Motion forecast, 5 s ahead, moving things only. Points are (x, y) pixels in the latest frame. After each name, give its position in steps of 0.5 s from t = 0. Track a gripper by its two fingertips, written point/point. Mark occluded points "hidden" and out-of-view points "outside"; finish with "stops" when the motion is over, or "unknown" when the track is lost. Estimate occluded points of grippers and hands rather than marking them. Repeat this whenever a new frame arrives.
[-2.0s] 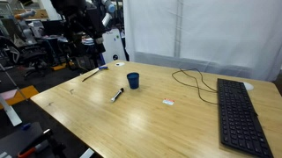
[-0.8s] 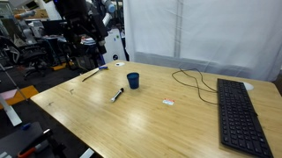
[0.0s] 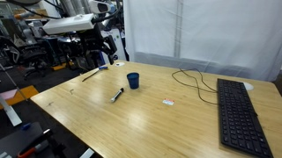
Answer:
gripper: (112, 63)/(92, 65) (111, 64)/(91, 65) (107, 74)/(91, 73) (114, 83)/(100, 80) (119, 85)/(106, 82) (122, 89)/(108, 87) (123, 90)/(110, 88) (123, 91)/(110, 90) (127, 93)/(113, 92) (125, 91)/(118, 91) (123, 90)/(121, 90)

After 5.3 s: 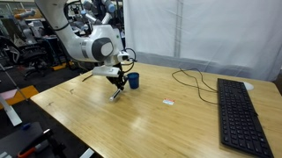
black and white marker: (116, 94) (113, 84) (118, 74) (124, 57) (128, 53) (131, 63) (133, 70) (134, 74) (134, 76) stops
gripper: (122, 89)/(120, 89) (119, 80)/(116, 80) (122, 67)/(119, 67) (127, 52)/(125, 53) (131, 47)/(128, 47) (138, 54)/(136, 55) (136, 65)/(134, 65) (136, 66)/(132, 66) (137, 69)/(125, 69) (135, 72)/(122, 71) (130, 74)/(117, 73)

